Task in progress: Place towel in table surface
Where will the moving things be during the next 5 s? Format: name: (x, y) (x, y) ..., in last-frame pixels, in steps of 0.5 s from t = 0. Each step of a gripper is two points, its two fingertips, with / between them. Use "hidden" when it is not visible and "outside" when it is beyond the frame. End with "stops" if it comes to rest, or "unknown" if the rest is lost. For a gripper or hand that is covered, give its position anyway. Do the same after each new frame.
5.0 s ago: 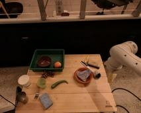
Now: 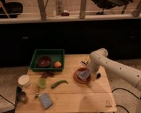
robot's right gripper: (93, 81)/(87, 69) (92, 81)/(86, 69) (92, 82)/(86, 70) (91, 81)/(85, 69) (90, 79)/(84, 67) (89, 78)/(83, 66) (87, 78)/(82, 68) (87, 79)/(82, 70) (86, 79)/(82, 72) (84, 77)/(83, 75) (83, 75)/(83, 75)

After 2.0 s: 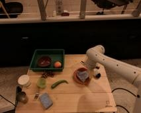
gray-blue towel: (83, 76) (83, 76) (83, 76) (83, 76) (83, 76) (83, 76) (83, 75) (81, 77) (80, 78) (79, 80) (77, 81)
robot's right gripper: (90, 79)/(84, 67) (89, 78)/(83, 66) (87, 78)/(82, 68) (87, 79)/(82, 70) (86, 79)/(82, 72) (84, 77)/(83, 75) (83, 75)/(83, 75) (82, 74)/(81, 73) (80, 74)/(79, 73) (79, 75)/(78, 74) (77, 78)/(76, 77)

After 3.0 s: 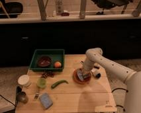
gray-blue towel: (83, 75) (81, 77) (80, 78) (79, 80) (77, 81) (76, 83) (75, 84) (74, 86) (72, 87) (71, 88) (70, 90)
robot's right gripper: (83, 75)/(83, 75) (82, 74)/(81, 73) (80, 74)/(79, 73) (79, 75)/(78, 74) (77, 78)/(76, 77) (74, 81)/(74, 81) (73, 85)/(72, 84) (71, 86)/(71, 86) (71, 88)/(70, 87) (71, 89)/(70, 88) (72, 89)/(70, 88)

